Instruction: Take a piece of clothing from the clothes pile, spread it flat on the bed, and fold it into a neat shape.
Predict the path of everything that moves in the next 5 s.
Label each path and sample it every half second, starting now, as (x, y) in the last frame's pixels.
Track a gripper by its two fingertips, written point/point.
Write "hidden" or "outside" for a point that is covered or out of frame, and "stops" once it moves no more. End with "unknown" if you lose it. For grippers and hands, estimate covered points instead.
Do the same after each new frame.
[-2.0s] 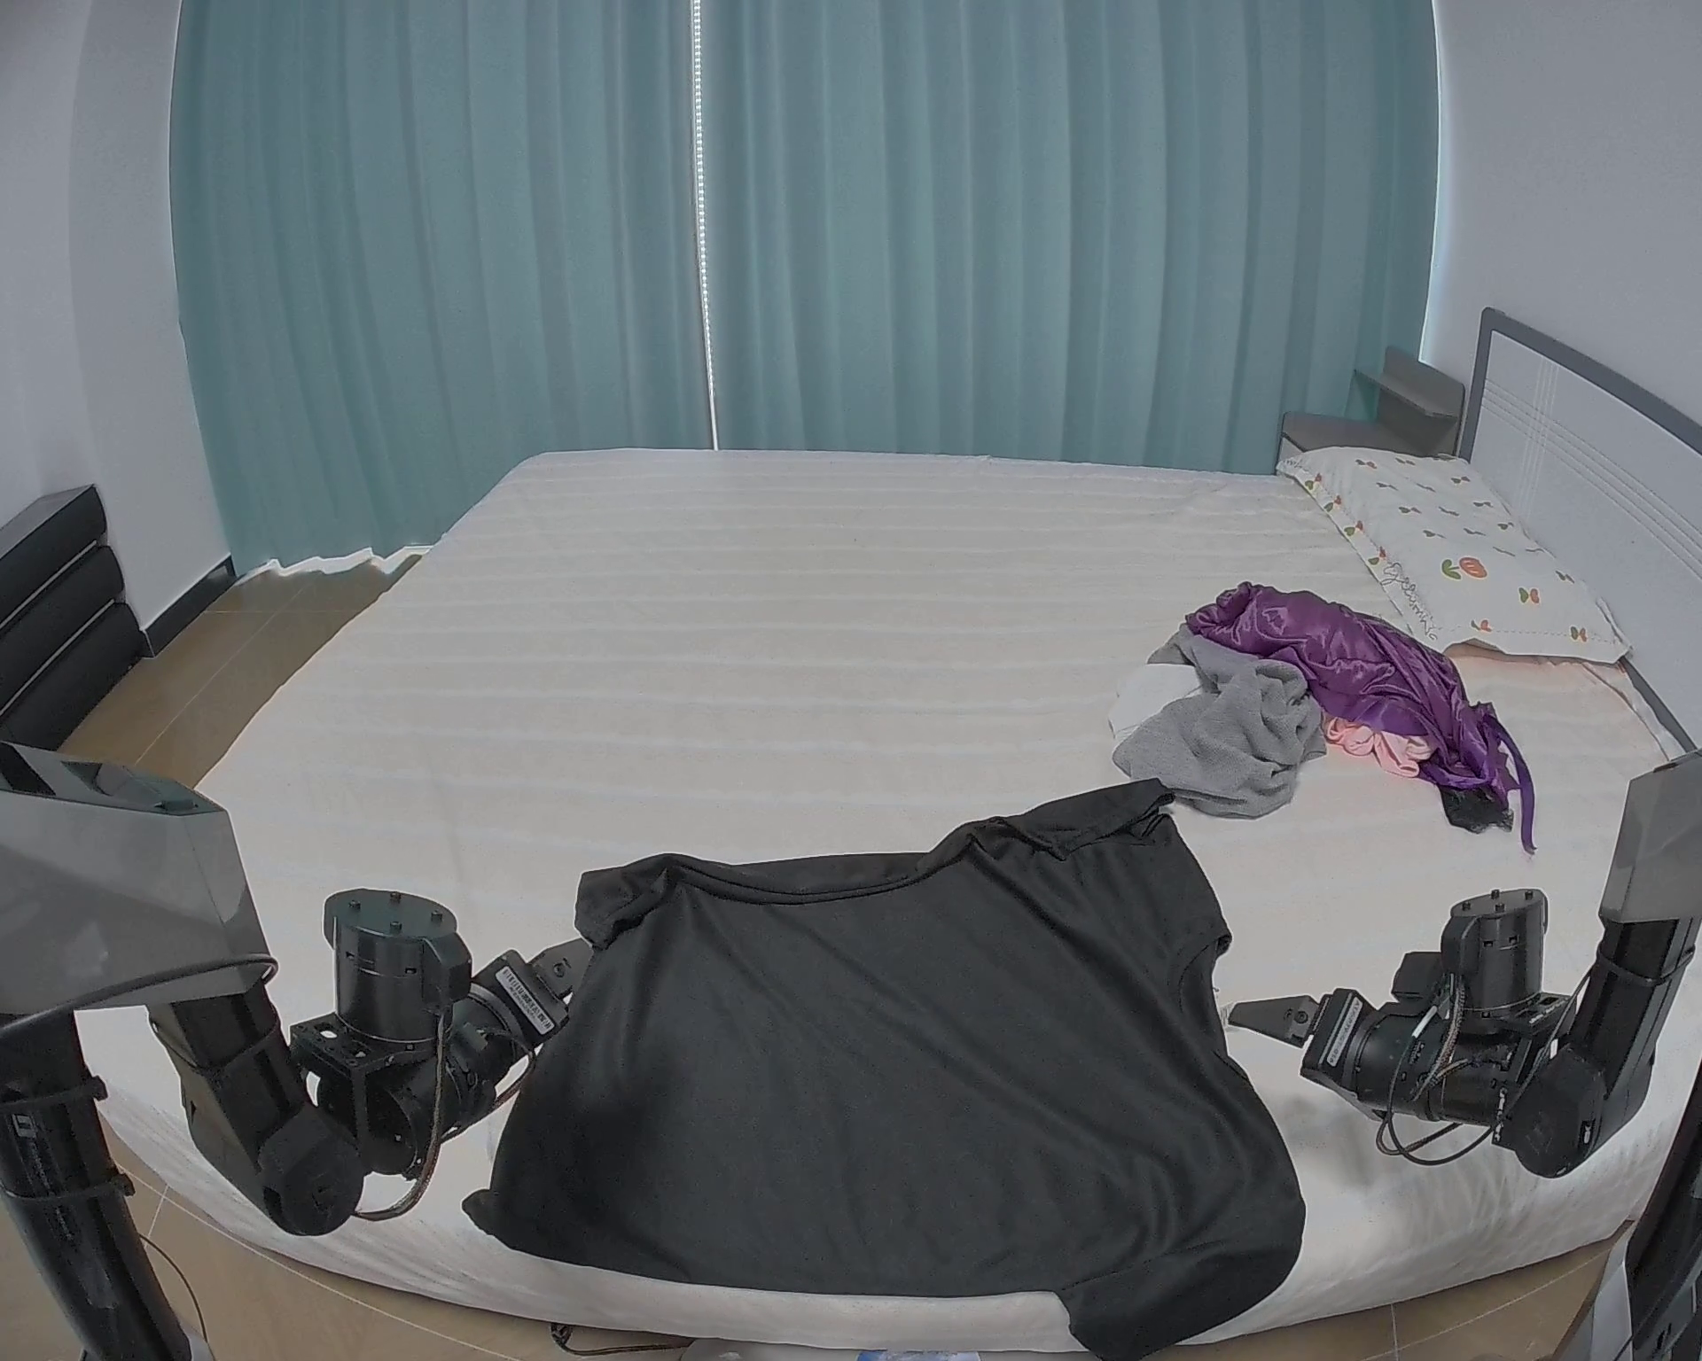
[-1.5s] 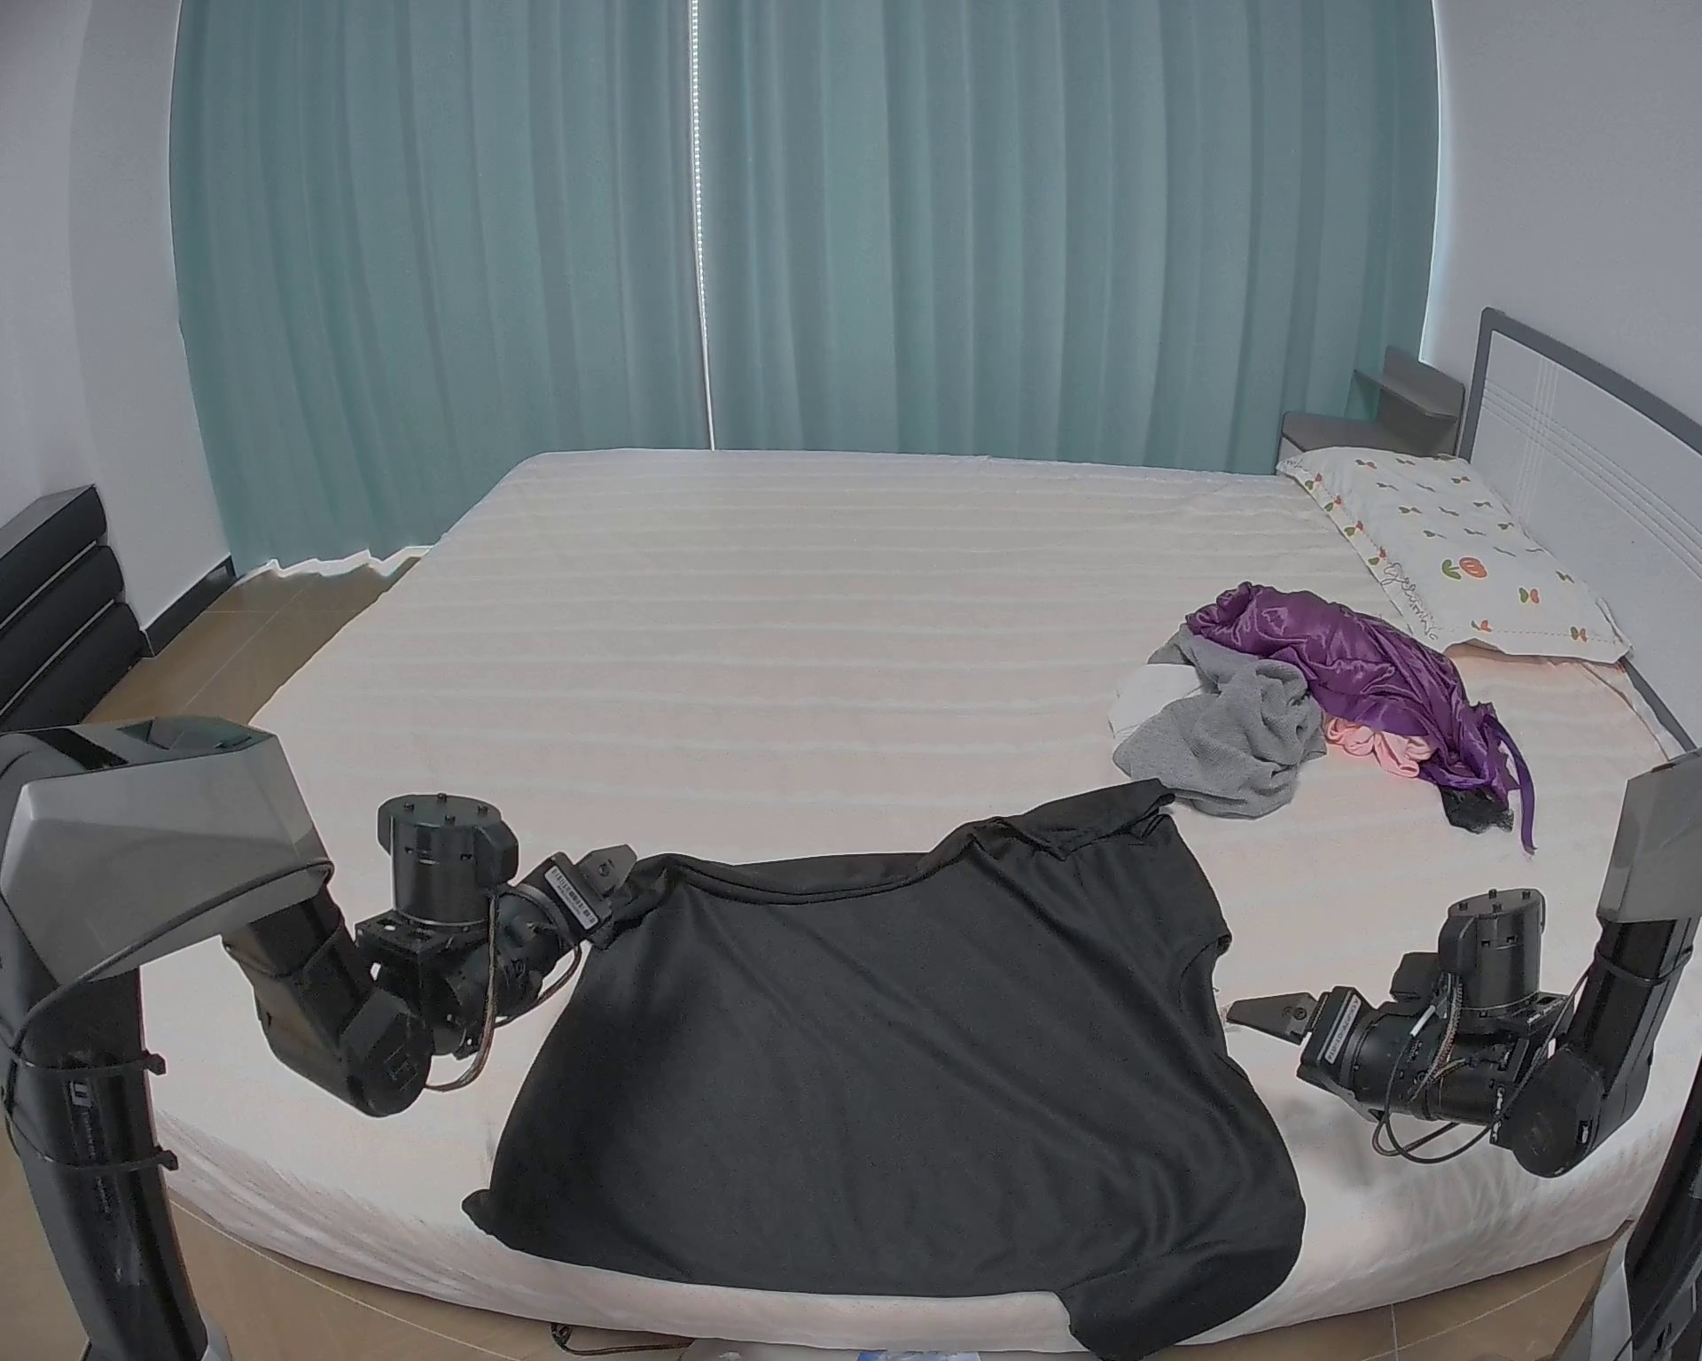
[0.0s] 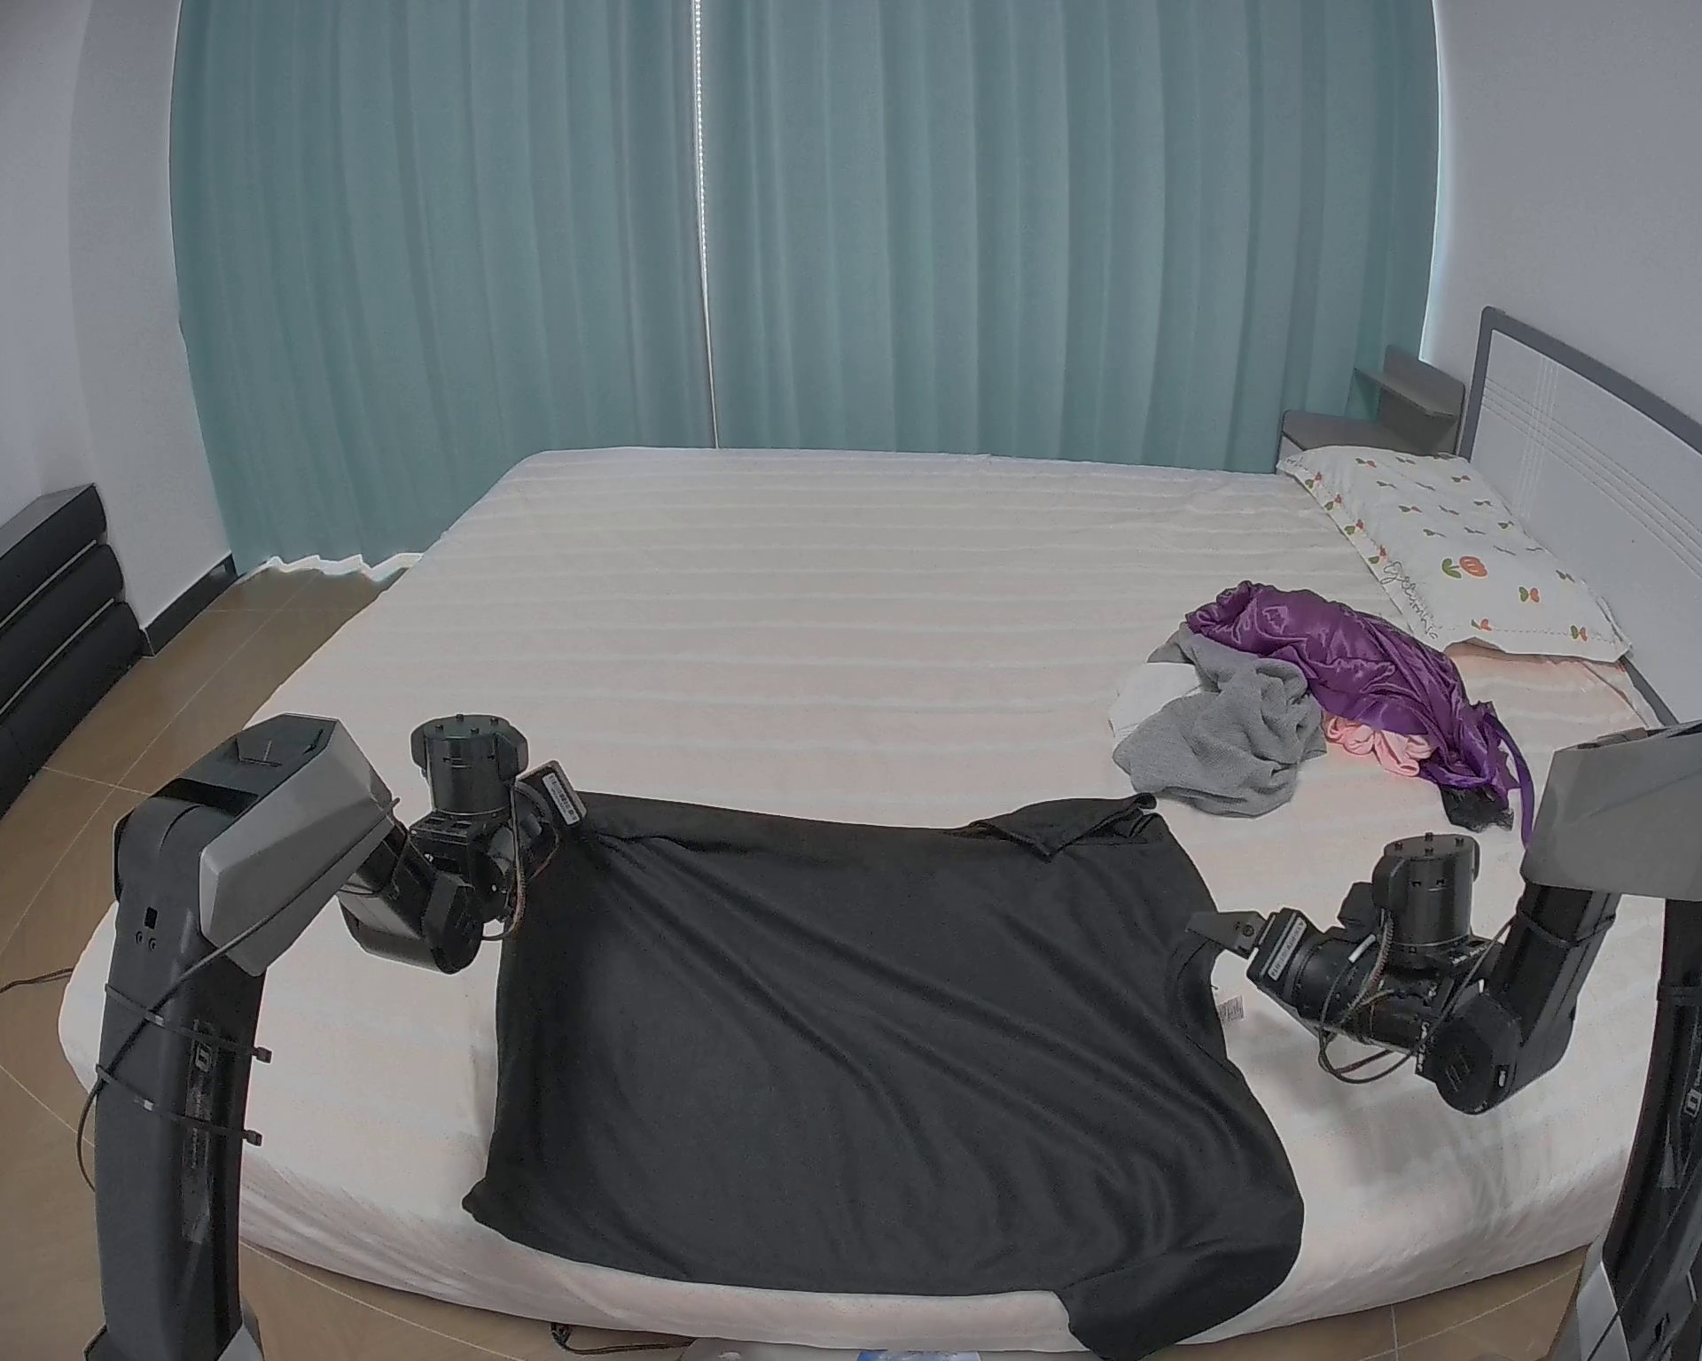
black T-shirt: (888, 1066) (884, 1059) (882, 1057) (881, 1056) (881, 1046) (882, 1018) (881, 1025) (883, 1037) (883, 1037) (883, 1037) (886, 1013)
robot's left gripper: (529, 784)/(534, 781) (520, 756)/(526, 753) (510, 769)/(515, 766) (511, 778)/(516, 775) (497, 775)/(502, 772) (496, 769)/(501, 766) (509, 793)/(520, 787) (476, 828)/(558, 782) (447, 853)/(530, 797) (424, 970)/(505, 897) (449, 1072)/(526, 993)
robot's right gripper: (1195, 924)/(1262, 983) (1154, 829)/(1225, 884) (1121, 825)/(1195, 869) (1130, 836)/(1159, 853) (1168, 790)/(1172, 793) (1197, 697)/(1201, 700) (1178, 758)/(1181, 761) (1141, 754)/(1213, 801) (1189, 788)/(1259, 845) (1228, 919)/(1294, 990) (1230, 1013)/(1291, 1088)

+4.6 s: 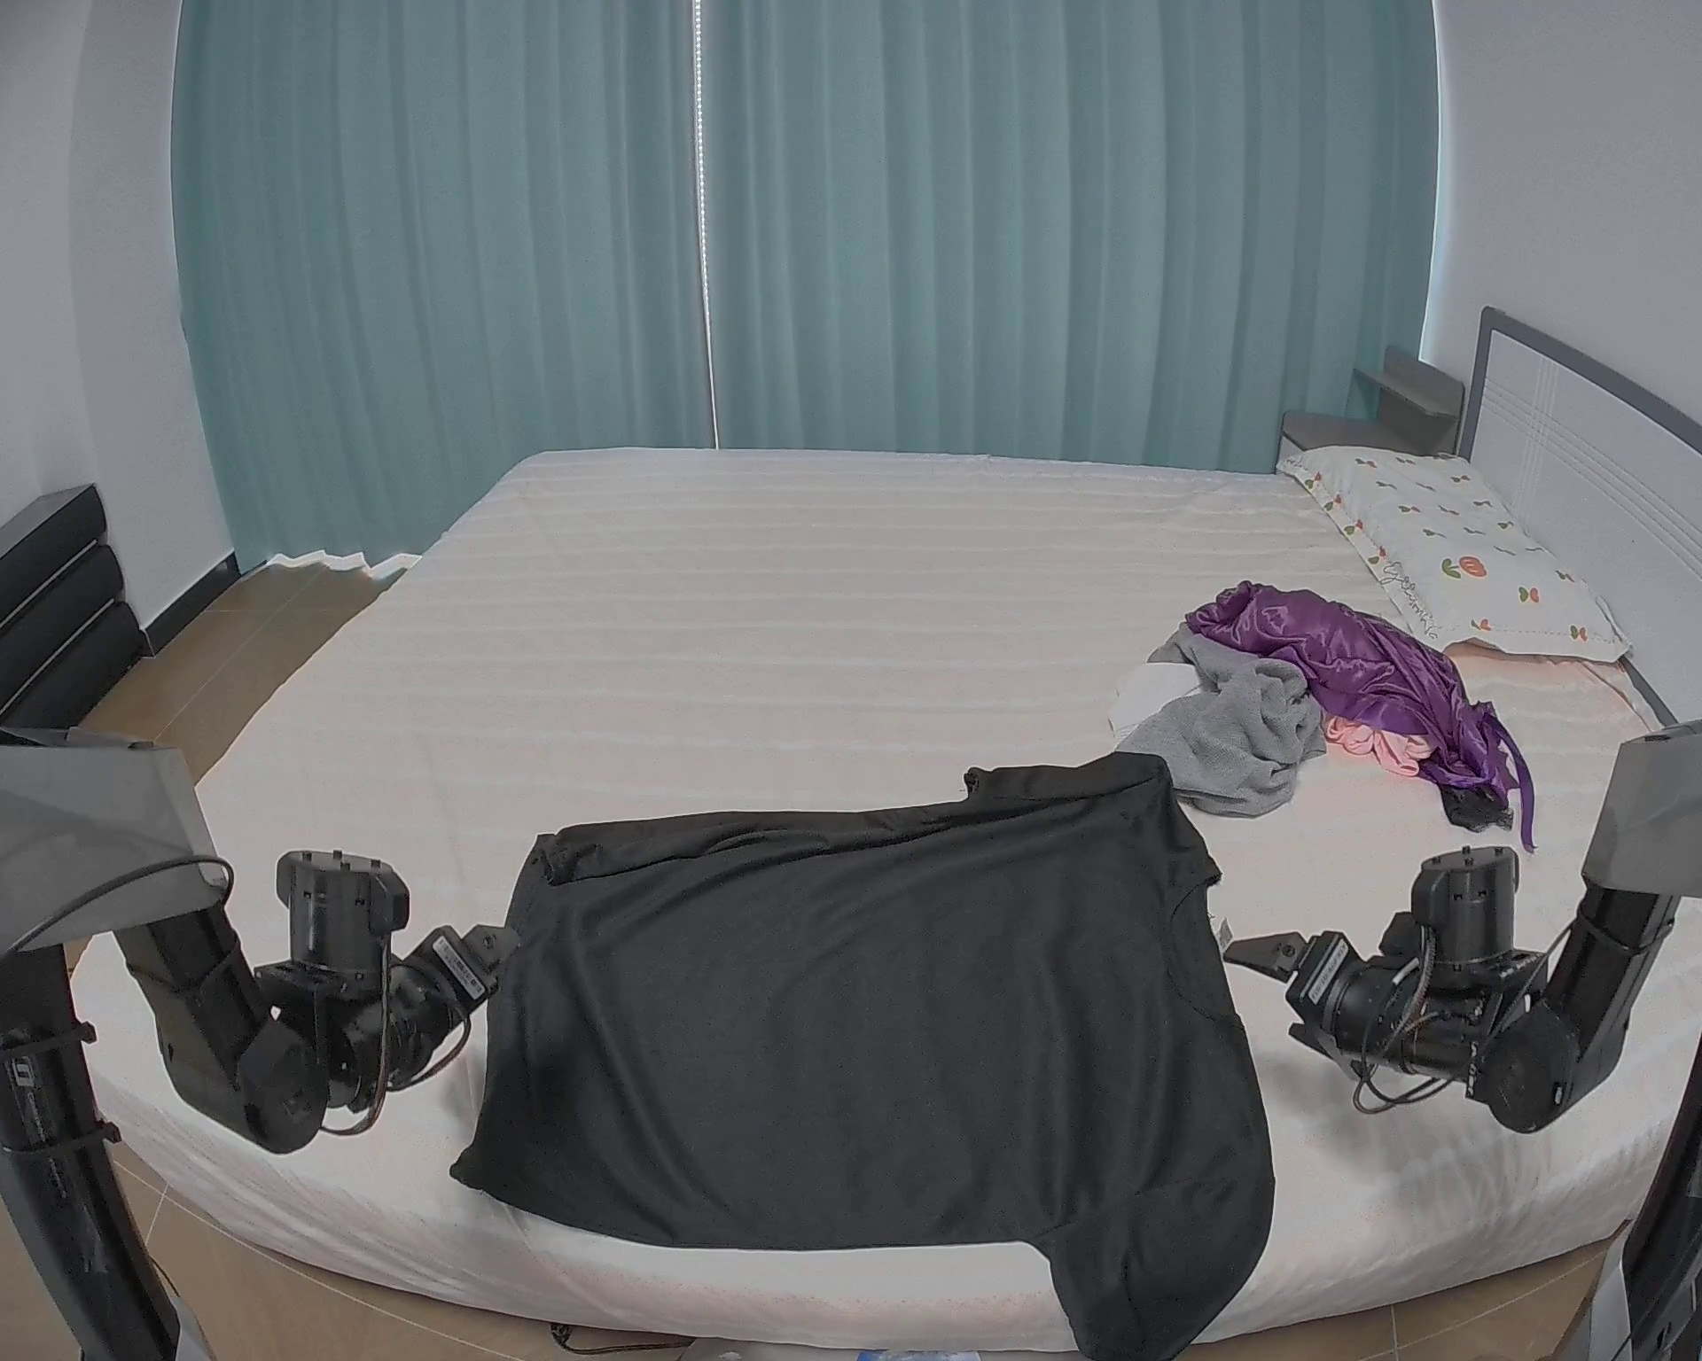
black T-shirt: (883, 1037) (886, 1007) (888, 987) stops
robot's left gripper: (430, 1010)/(510, 935) (447, 1085)/(525, 1008) (455, 1140)/(538, 1068) (496, 1107)/(579, 1034) (435, 1090)/(520, 1024) (426, 1102)/(511, 1037) (464, 1073)/(469, 1069) (435, 1105)/(441, 1102) (445, 1135)/(451, 1133) stops
robot's right gripper: (1231, 953)/(1294, 1026) (1229, 1018)/(1291, 1092) (1221, 1032)/(1284, 1105) (1214, 1034)/(1279, 1105) (1217, 1022)/(1279, 1094) (1218, 1024)/(1280, 1097) (1218, 1026)/(1280, 1098) (1219, 1030)/(1283, 1101) (1225, 1065)/(1296, 1122) (1219, 1058)/(1278, 1099) (1273, 1100)/(1277, 1103)

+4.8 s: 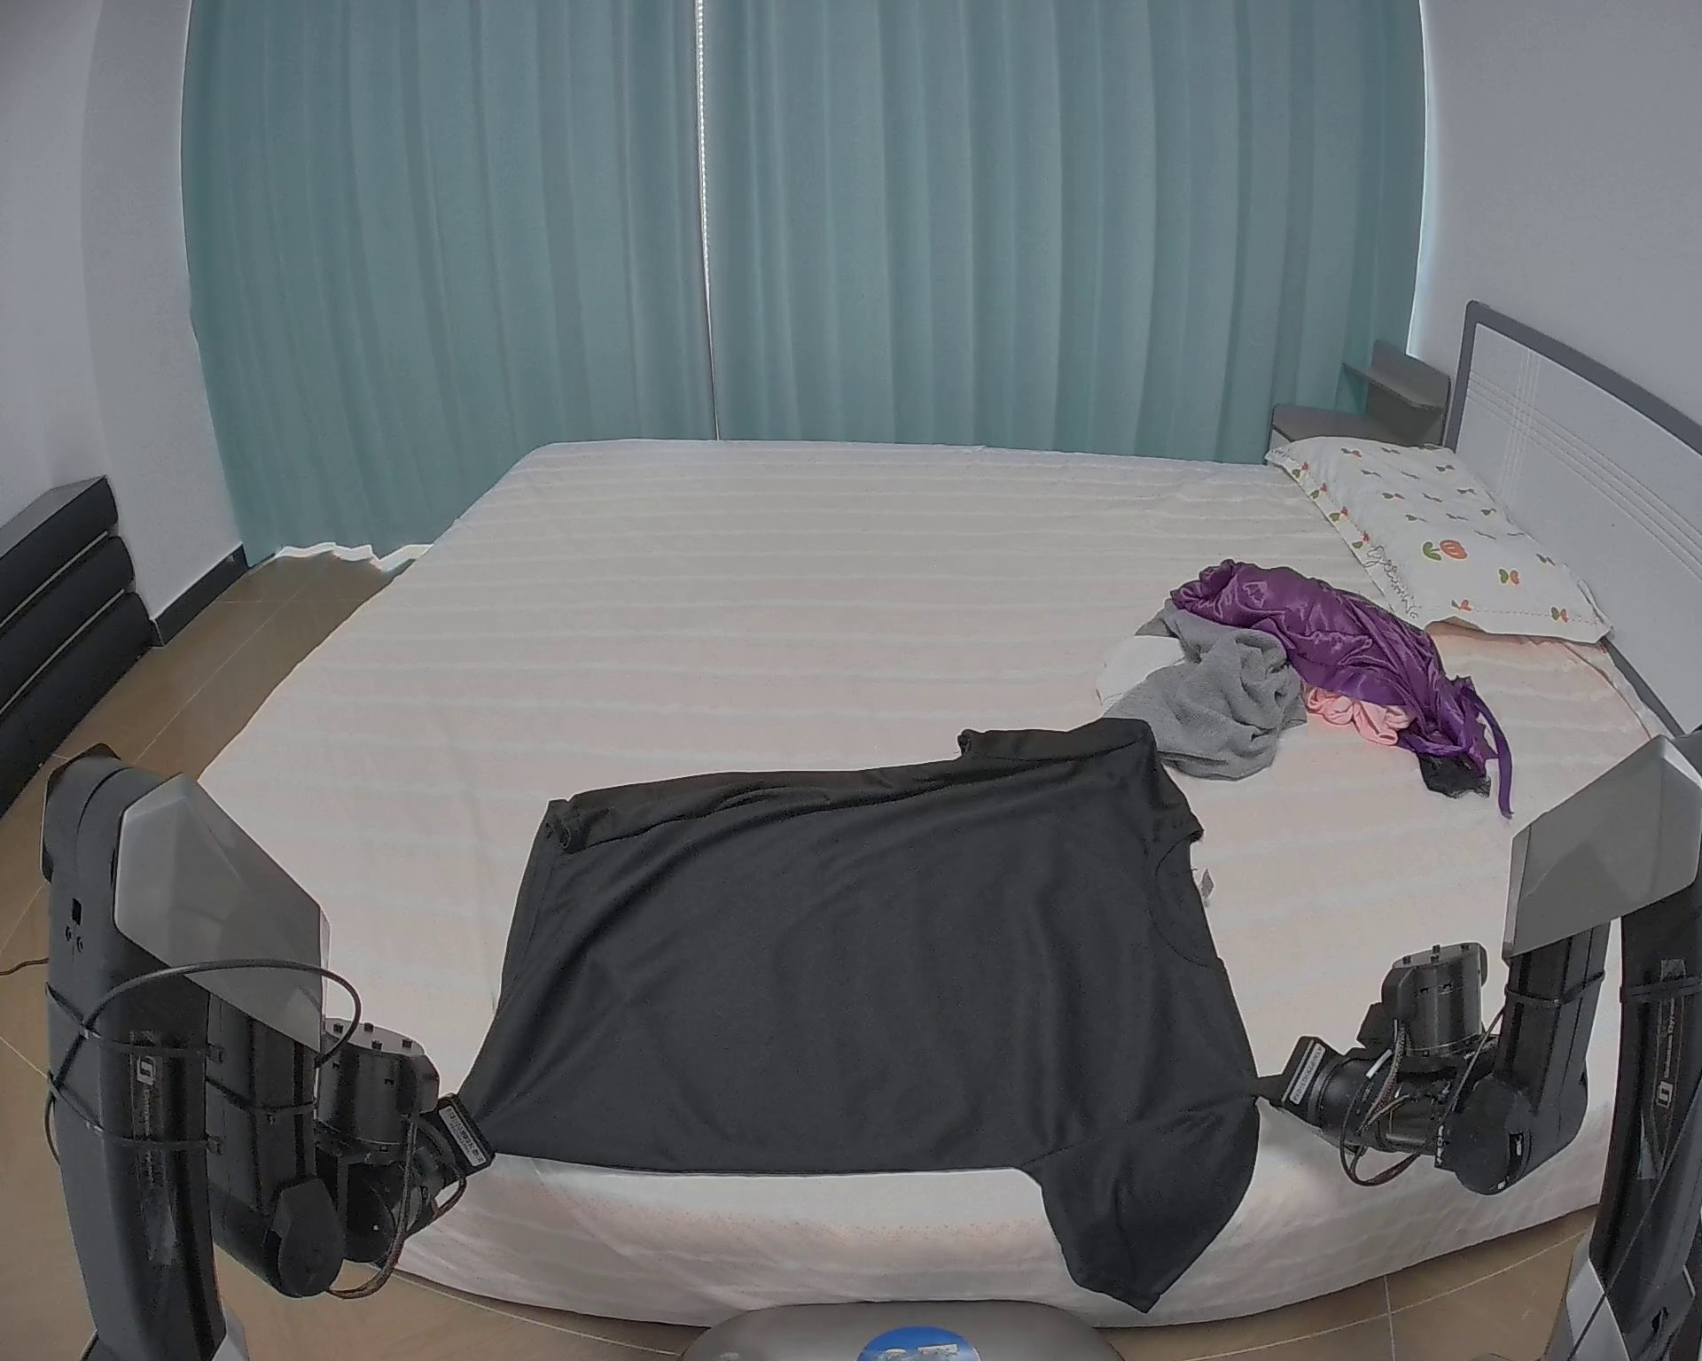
black T-shirt: (883, 984) (885, 984) (886, 984) (886, 985) (896, 989) (921, 996) (947, 1003) (956, 1033) (948, 1049) (928, 1053) (915, 1055)
robot's left gripper: (436, 1127)/(441, 1124) (439, 1130)/(445, 1127) (444, 1131)/(457, 1125) (393, 1120)/(485, 1067) (377, 1065)/(463, 1002) (370, 1055)/(452, 987) (376, 1056)/(456, 988) (386, 1063)/(467, 996) (400, 1061)/(481, 992) (406, 1041)/(486, 970) (472, 946)/(546, 875)
robot's right gripper: (1259, 1087)/(1263, 1089) (1292, 1101)/(1296, 1103) (1289, 1096)/(1307, 1106) (1273, 1022)/(1337, 1076) (1287, 975)/(1345, 1038) (1286, 975)/(1343, 1038) (1281, 980)/(1339, 1043) (1277, 983)/(1334, 1047) (1274, 987)/(1332, 1051) (1273, 988)/(1330, 1052) (1260, 995)/(1315, 1062)

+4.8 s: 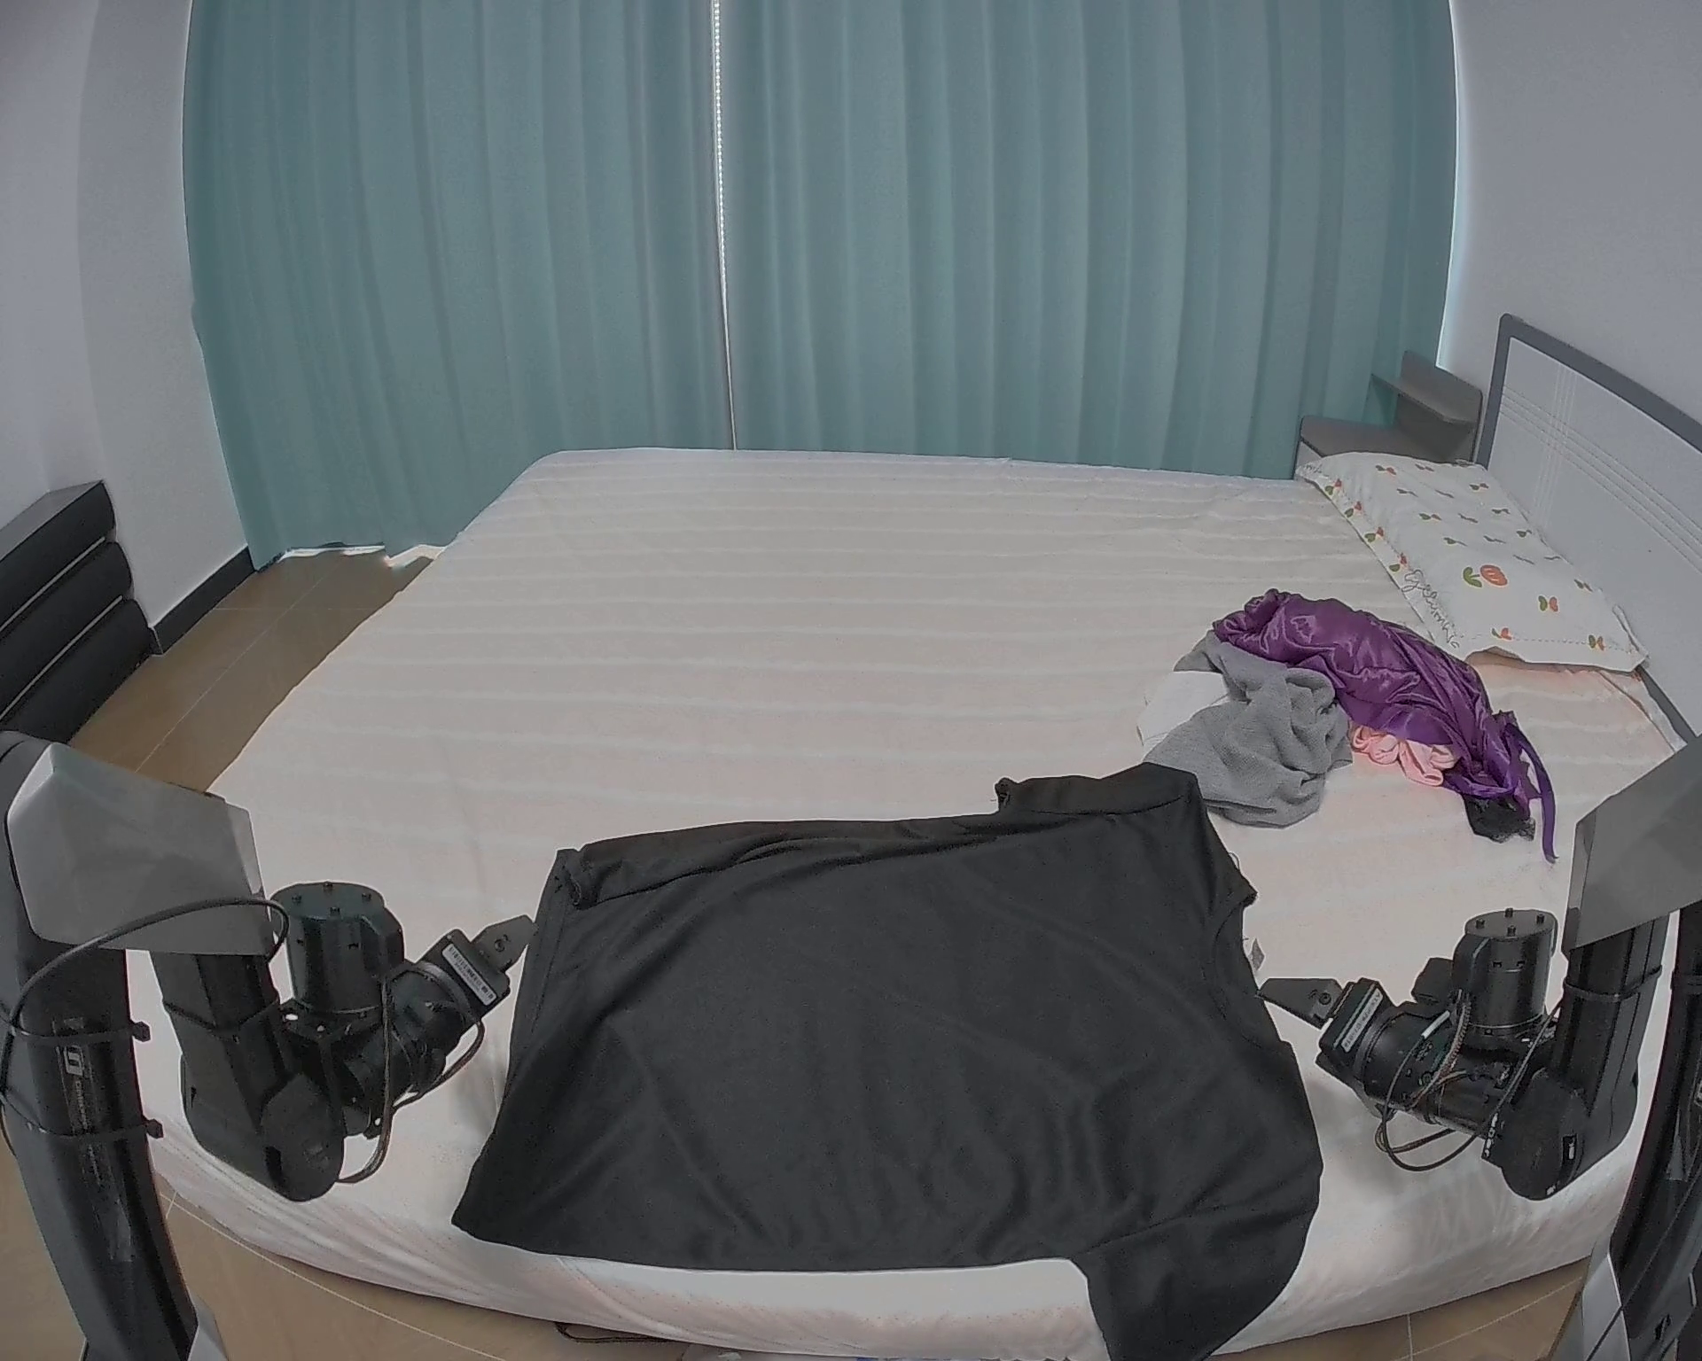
robot's left gripper: (446, 993)/(522, 923) (511, 869)/(583, 798) (559, 885)/(632, 820) (578, 877)/(627, 835) (583, 790)/(587, 785) (561, 817)/(587, 791) (541, 820)/(599, 747) (570, 793)/(586, 775) (556, 762)/(559, 757) (556, 773)/(563, 765) (525, 814)/(581, 742)
robot's right gripper: (1267, 991)/(1322, 1057) (1250, 998)/(1302, 1069) (1246, 1006)/(1294, 1081) stops

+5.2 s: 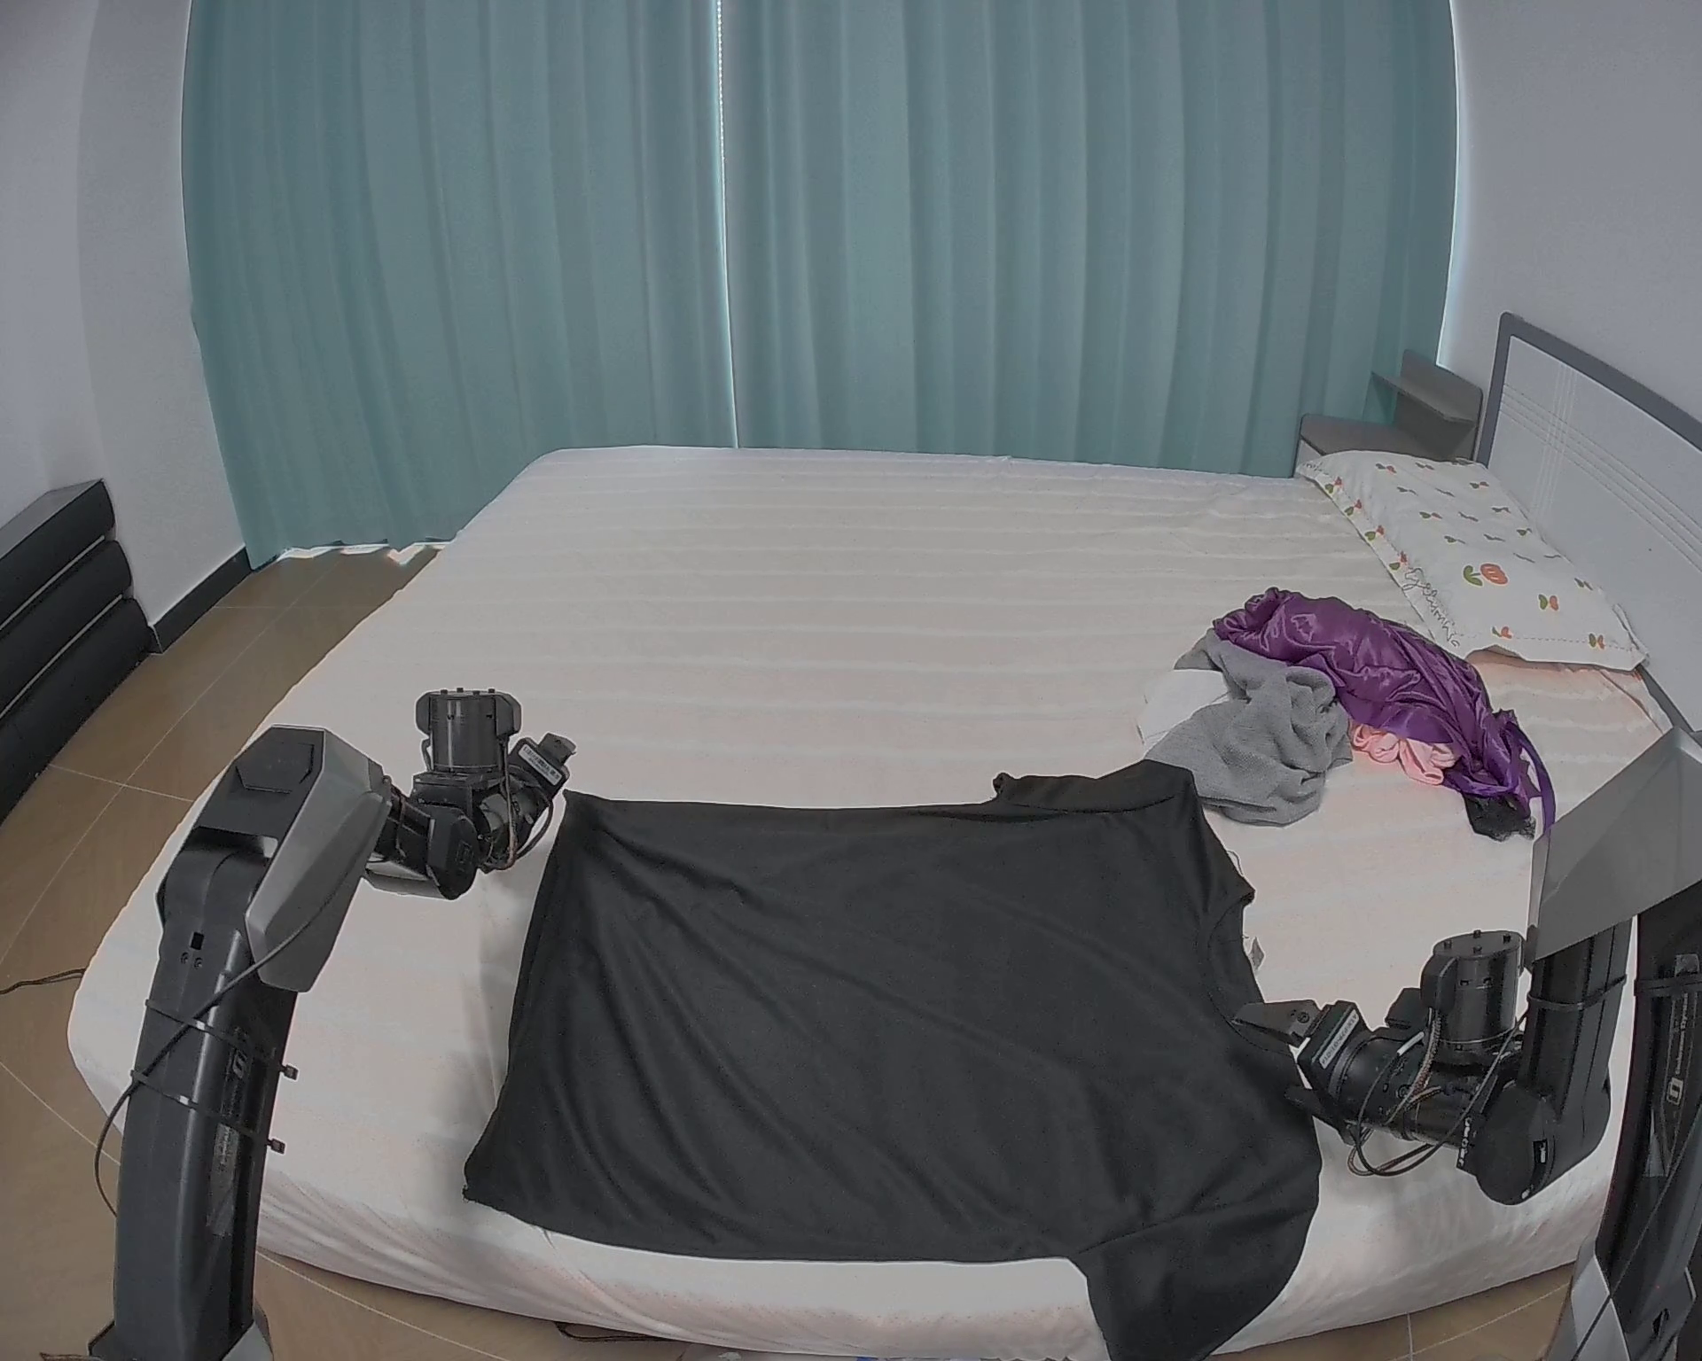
black T-shirt: (904, 1039) (904, 1039) (904, 1039) (889, 1030) (870, 1017) (859, 1003) (857, 986) stops
robot's left gripper: (511, 824)/(566, 748) (468, 879)/(525, 794) (451, 966)/(512, 874) (456, 997)/(517, 903) (479, 1007)/(541, 912) (475, 1017)/(538, 922) (453, 1077)/(521, 989) (417, 1112)/(492, 1039) (421, 1109)/(476, 1060) (417, 1114)/(422, 1111) (420, 1110)/(448, 1092)

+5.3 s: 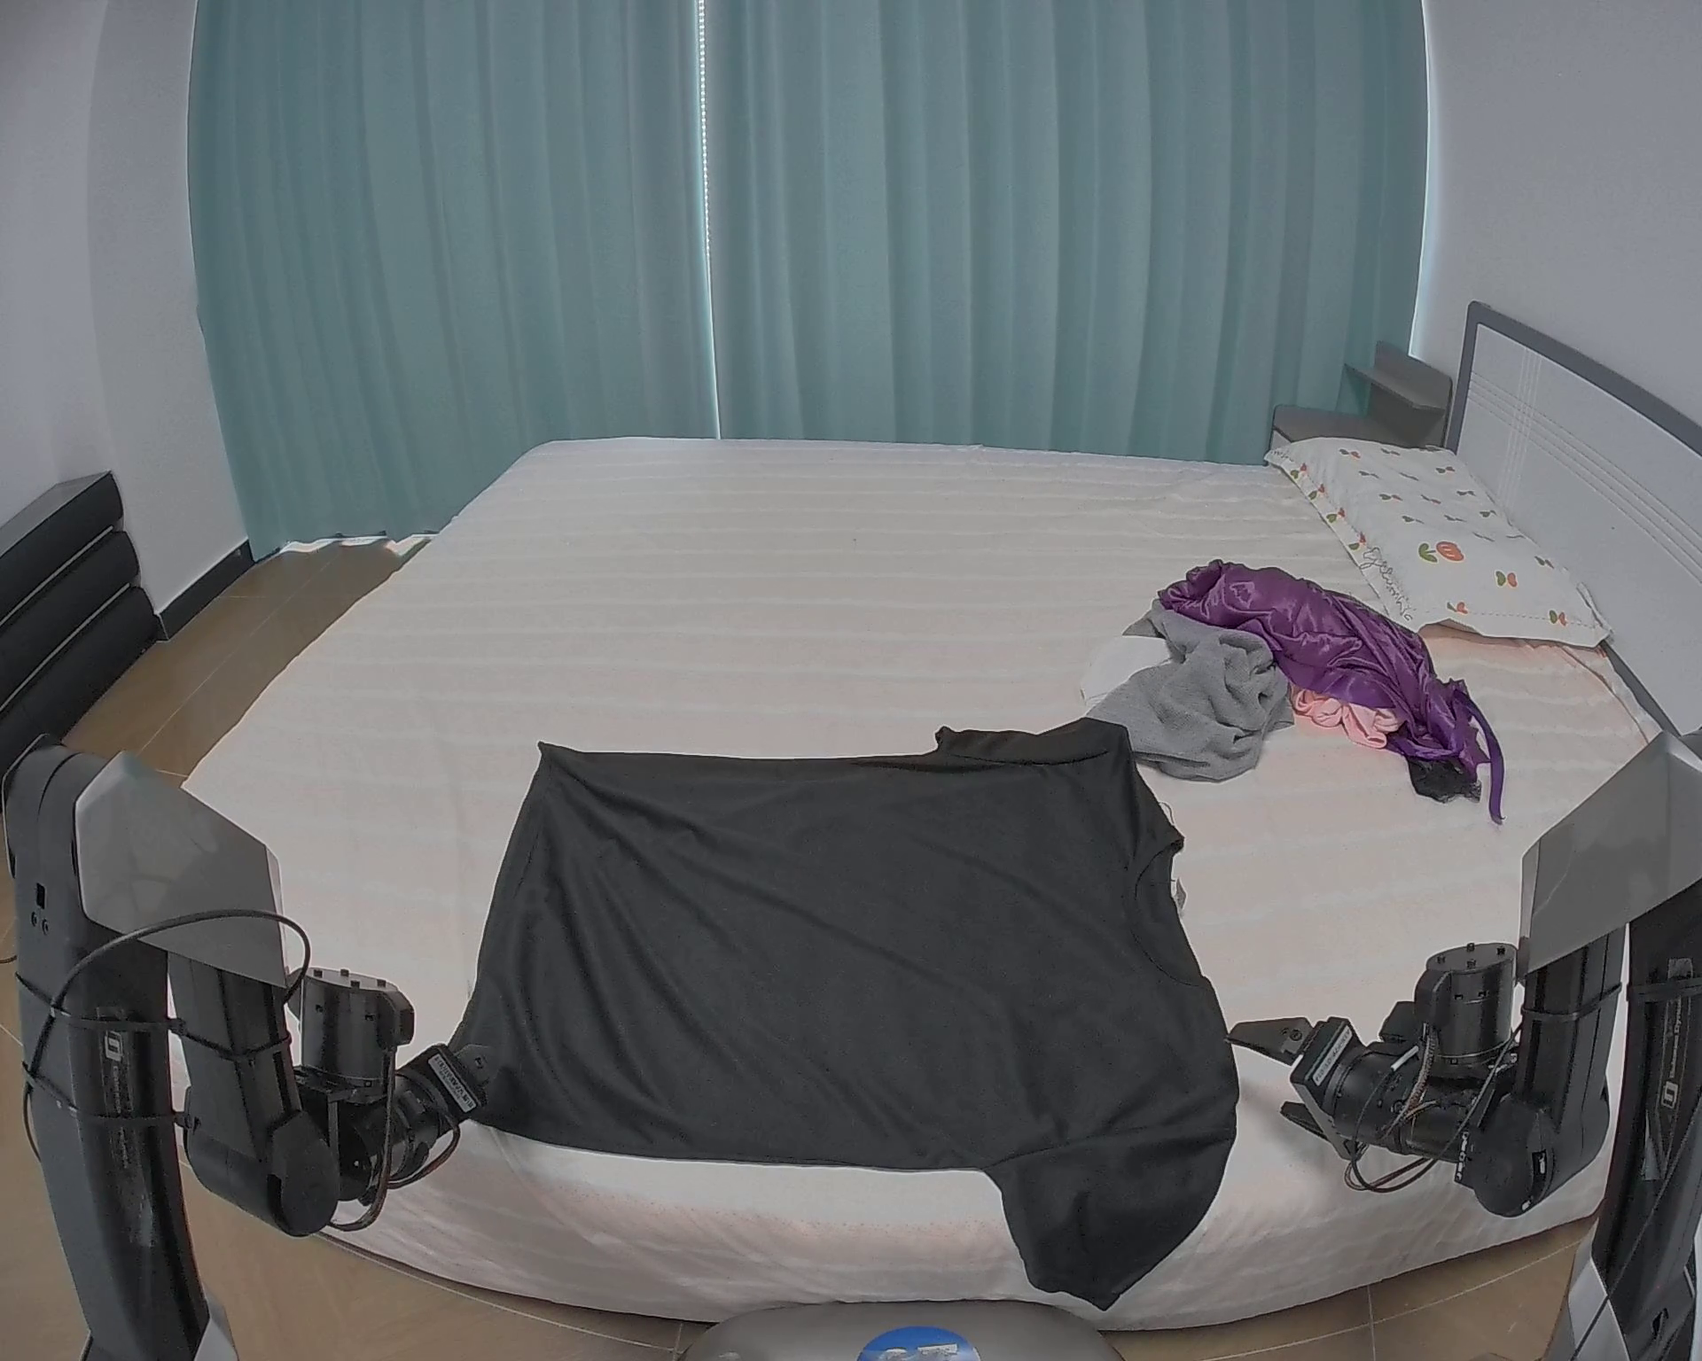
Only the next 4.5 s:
robot's left gripper: (406, 1114)/(491, 1056) (423, 1093)/(428, 1089) (414, 1100)/(419, 1096) (414, 1098)/(419, 1095) (414, 1098)/(420, 1095) (417, 1101)/(422, 1098) (419, 1099)/(426, 1093) (406, 1124)/(483, 1062) (416, 1107)/(502, 1086) (438, 1107)/(501, 1095)
robot's right gripper: (1235, 1035)/(1287, 1107) (1234, 1038)/(1285, 1109) (1232, 1042)/(1286, 1111) (1187, 1045)/(1260, 1094) (1201, 1032)/(1215, 1040) (1218, 1002)/(1222, 1005) (1182, 976)/(1243, 1016) (1201, 970)/(1260, 1035) (1217, 965)/(1271, 1038) (1218, 966)/(1271, 1039)

